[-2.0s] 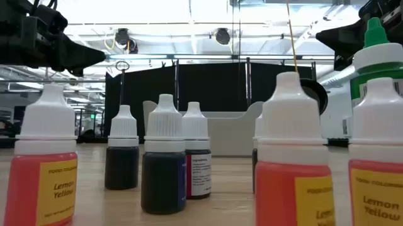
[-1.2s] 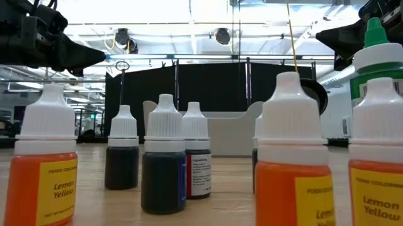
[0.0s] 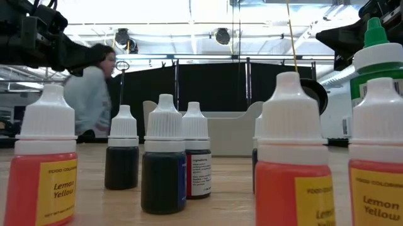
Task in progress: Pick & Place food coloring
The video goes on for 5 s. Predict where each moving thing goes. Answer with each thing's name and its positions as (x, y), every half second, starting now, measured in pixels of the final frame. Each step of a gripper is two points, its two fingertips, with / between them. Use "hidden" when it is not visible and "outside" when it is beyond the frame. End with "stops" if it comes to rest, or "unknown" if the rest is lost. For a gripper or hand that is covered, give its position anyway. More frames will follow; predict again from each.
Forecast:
robot's left gripper: (107, 57)/(105, 55) (107, 57)/(105, 55) (107, 57)/(105, 55) (107, 57)/(105, 55) (107, 51)/(105, 49) (108, 48)/(106, 46) (108, 49)/(106, 47) (108, 50)/(107, 48) (108, 49)/(107, 47) stops
robot's right gripper: (317, 50)/(317, 50) (317, 50)/(317, 50) (317, 50)/(317, 50) (317, 50)/(317, 50) (317, 48)/(317, 48) (317, 42)/(317, 42) (313, 27)/(311, 30) outside outside outside outside

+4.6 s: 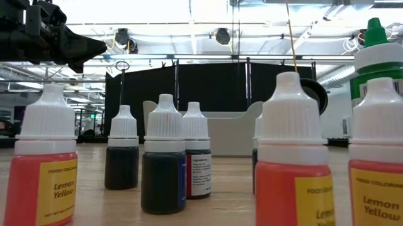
blue-capped food coloring bottle: hidden hidden hidden hidden hidden hidden hidden hidden hidden (255, 1) (184, 3)

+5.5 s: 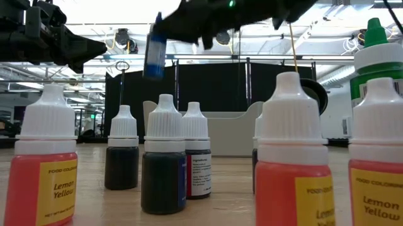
blue-capped food coloring bottle: (156, 50) (164, 72) (174, 85) (171, 94) (166, 105) (165, 112) (165, 115) (164, 119) stops
robot's right gripper: (155, 29)/(159, 34) (160, 55)/(165, 58) (174, 67)/(179, 70) (165, 74)/(171, 76) (162, 93)/(168, 95) (163, 96)/(170, 98) (164, 104)/(170, 105) (159, 106)/(166, 107) (158, 95)/(170, 98) (192, 0)/(193, 13) (294, 1)/(294, 2)

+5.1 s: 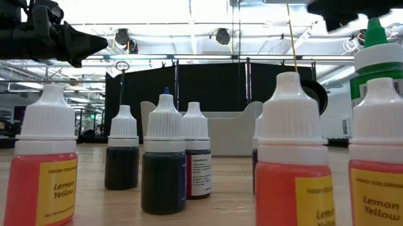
robot's right gripper: (311, 8)/(310, 9) (356, 34)/(332, 46) (392, 45)/(351, 62) (396, 71)/(353, 85) (380, 81)/(342, 93) (379, 78)/(342, 92) (377, 72)/(343, 87) (377, 72)/(343, 87) (377, 78)/(344, 91) (365, 89)/(350, 95) (310, 41)/(303, 47)

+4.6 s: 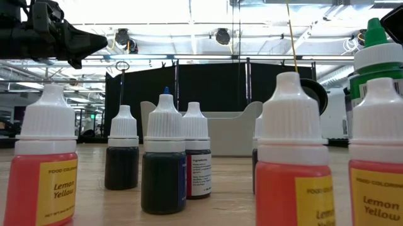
purple-capped food coloring bottle: hidden hidden hidden (192, 51) (182, 71) (172, 91) (165, 103) (162, 105) (158, 109) (155, 113) (154, 115)
white plastic bin: (203, 131) (203, 131) (203, 131) (203, 131) (203, 131) (203, 131) (203, 131) (201, 131) (198, 131) (195, 131) (193, 131)
robot's right gripper: (363, 87)/(348, 93) (295, 32)/(290, 37) (233, 14)/(233, 19) (181, 36)/(184, 41) (171, 68)/(175, 72) (159, 81)/(164, 84) (162, 87)/(168, 90) (159, 85)/(165, 88) (149, 100)/(155, 102) (146, 101)/(155, 103) (145, 98)/(157, 102)

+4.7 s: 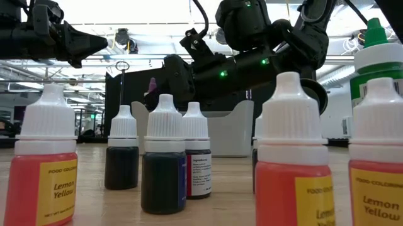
robot's right gripper: (145, 100)/(155, 103) (148, 90)/(160, 94) (172, 16)/(178, 24) (260, 7)/(259, 8) (292, 49)/(292, 49) (293, 52)/(293, 52) outside/(301, 6) outside/(335, 16) outside/(334, 55) (399, 49)/(337, 71) (395, 52)/(348, 68)

